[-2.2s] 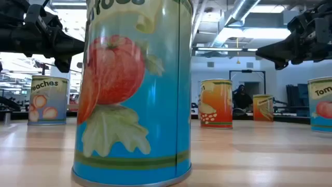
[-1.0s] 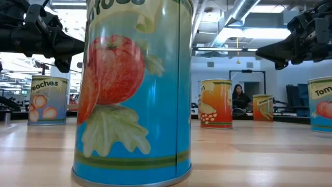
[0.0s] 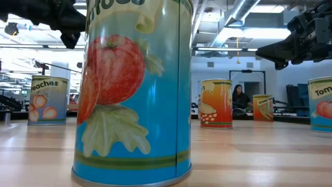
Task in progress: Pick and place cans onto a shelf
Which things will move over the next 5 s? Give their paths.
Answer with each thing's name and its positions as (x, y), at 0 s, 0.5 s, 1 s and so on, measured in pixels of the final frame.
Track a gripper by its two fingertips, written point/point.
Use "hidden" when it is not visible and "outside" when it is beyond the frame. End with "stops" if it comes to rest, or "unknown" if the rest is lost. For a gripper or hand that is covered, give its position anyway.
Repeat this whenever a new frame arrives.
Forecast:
orange corn can: (216, 104) (216, 104) (216, 104) (216, 104) (216, 104) (216, 104) (216, 104) (214, 104) (213, 93) (227, 52) hidden
robot's left gripper: (97, 29)/(97, 29) (109, 25)/(109, 25) (142, 18)/(142, 18) (199, 34)/(199, 34) (211, 65)/(212, 67) (210, 72)/(210, 75) (206, 76)/(206, 79) (205, 79)/(205, 80) (209, 72)/(209, 72) (213, 10)/(213, 10) outside

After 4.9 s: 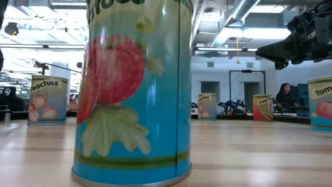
robot's left gripper: outside (120, 30)/(120, 30) (101, 61)/(101, 61) (103, 77)/(103, 77) (103, 80)/(103, 80) (102, 78)/(102, 78) (98, 80)/(98, 80) (98, 75)/(98, 76) (107, 44)/(107, 44) (106, 36)/(106, 36) (103, 33)/(103, 33)
robot's right gripper: (257, 52)/(255, 54) (257, 52)/(255, 54) (257, 52)/(255, 54) (257, 52)/(255, 54) (257, 52)/(255, 54) (257, 52)/(255, 54) (257, 52)/(255, 54) (257, 52)/(255, 54) (257, 52)/(255, 54) (257, 52)/(255, 54) (257, 45)/(255, 48)

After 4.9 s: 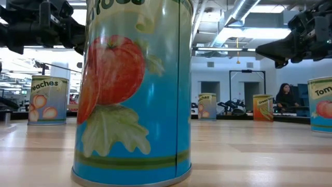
blue peaches can: (207, 106) (207, 106) (207, 106) (207, 106) (207, 106) (205, 106) (206, 91) hidden hidden hidden hidden
robot's left gripper: (103, 33)/(103, 33) (104, 35)/(104, 35) (104, 36)/(104, 36) (105, 38)/(105, 38) (106, 41)/(106, 41) (106, 44)/(106, 44) (106, 44)/(106, 44) (106, 45)/(106, 45) (105, 44)/(105, 44) (105, 52)/(105, 52) (105, 54)/(105, 54)
robot's right gripper: (257, 49)/(255, 51) (257, 29)/(256, 32) (243, 47)/(243, 47) (217, 72)/(218, 72) (202, 86)/(204, 87) (199, 96)/(203, 96) (201, 81)/(202, 81) (174, 27)/(174, 27) (128, 45)/(128, 45) (122, 66)/(122, 66) (122, 71)/(122, 71)

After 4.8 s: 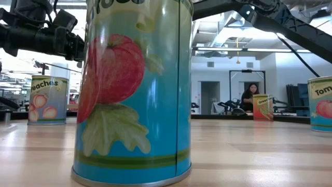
robot's left gripper: (105, 53)/(105, 53) (105, 54)/(105, 54) (105, 54)/(105, 54) (105, 53)/(105, 53) (105, 53)/(105, 53) (114, 48)/(114, 48) (121, 74)/(121, 74) (112, 77)/(112, 77) (124, 68)/(124, 68) (119, 80)/(119, 80) (115, 80)/(115, 80)
robot's right gripper: (123, 68)/(123, 68) (120, 72)/(122, 72) (121, 62)/(123, 62) (153, 38)/(153, 38) (135, 37)/(135, 37) (186, 35)/(186, 35) (200, 38)/(200, 38) (201, 38)/(201, 38) (201, 33)/(201, 33) stops

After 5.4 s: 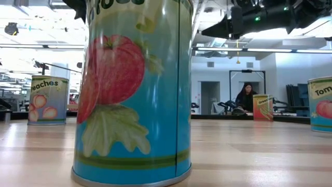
orange green beans can: (263, 108) (263, 108) (263, 108) (258, 104) (231, 81) (204, 59) (187, 45) hidden hidden hidden hidden
robot's left gripper: (118, 68)/(118, 68) (129, 44)/(129, 44) (128, 44)/(128, 44) (128, 45)/(128, 45) (128, 46)/(128, 46) (128, 47)/(128, 47) (127, 50)/(127, 50) (114, 45)/(114, 45) (111, 42)/(111, 42) stops
robot's right gripper: (203, 32)/(203, 32) (237, 58)/(237, 58) (261, 84)/(264, 84) (252, 92)/(260, 90) (257, 98)/(259, 97) (225, 66)/(225, 66) (165, 32)/(165, 32) (146, 65)/(146, 65) (144, 75)/(144, 74) (143, 75)/(143, 75) (144, 70)/(144, 69)

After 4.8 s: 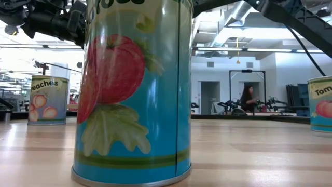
robot's left gripper: (111, 42)/(111, 42) (111, 43)/(111, 43) (111, 45)/(111, 45) (123, 49)/(123, 49) (145, 66)/(145, 66) (143, 78)/(143, 78) (140, 77)/(140, 77) (136, 79)/(136, 79) (135, 79)/(135, 79) (134, 79)/(134, 79) (140, 68)/(140, 68)
robot's right gripper: (141, 74)/(142, 73) (150, 74)/(150, 74) (152, 61)/(152, 61) (167, 44)/(167, 44) (193, 40)/(193, 40) (200, 38)/(200, 38) (200, 38)/(200, 38) (200, 38)/(200, 38) (200, 38)/(200, 38) (200, 38)/(200, 38) (203, 33)/(203, 33)

